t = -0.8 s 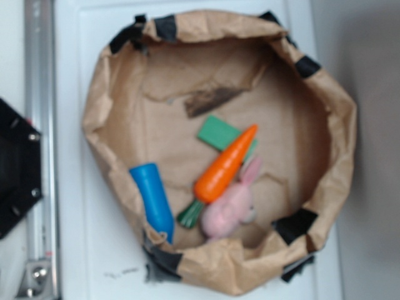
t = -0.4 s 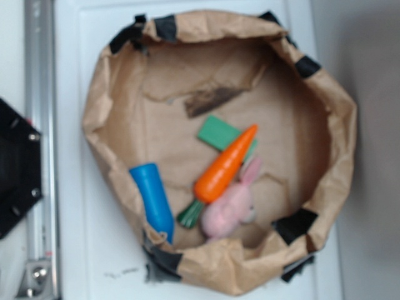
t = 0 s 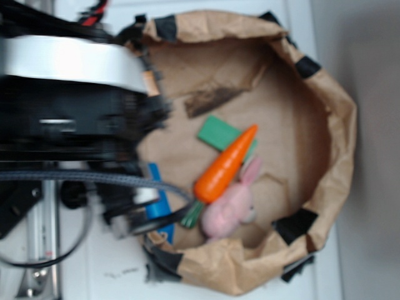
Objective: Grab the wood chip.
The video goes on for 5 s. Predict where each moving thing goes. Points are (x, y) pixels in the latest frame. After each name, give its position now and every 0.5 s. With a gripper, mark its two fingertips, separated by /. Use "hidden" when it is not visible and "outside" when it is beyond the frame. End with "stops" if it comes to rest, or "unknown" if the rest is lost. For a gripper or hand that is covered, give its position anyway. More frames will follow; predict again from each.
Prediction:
orange toy carrot: (220, 174) (220, 174) (220, 174) (222, 176) (225, 176) (222, 183) (218, 191) (217, 195) (217, 197) (216, 201) (216, 204)
green rectangular block: (226, 138) (226, 138) (226, 138) (225, 140) (226, 141) (220, 144) (215, 147) (213, 148) (214, 150) (216, 153) (217, 156)
pink plush bunny: (230, 208) (230, 208) (230, 208) (232, 208) (233, 207) (236, 208) (239, 209) (240, 210) (240, 210) (242, 211) (243, 213)
brown wood chip: (211, 101) hidden hidden (211, 101) (213, 104) (209, 107) (205, 110) (204, 111) (206, 113) (210, 116) (214, 118)
black robot gripper: (134, 216)/(143, 72) (211, 165)/(202, 68) (238, 135)/(221, 61) (262, 136)/(243, 69) (278, 141)/(256, 78) (266, 146)/(246, 83) (254, 152)/(235, 87) (249, 154)/(231, 89) (250, 155)/(232, 92) (250, 156)/(235, 99) (248, 154)/(236, 105)

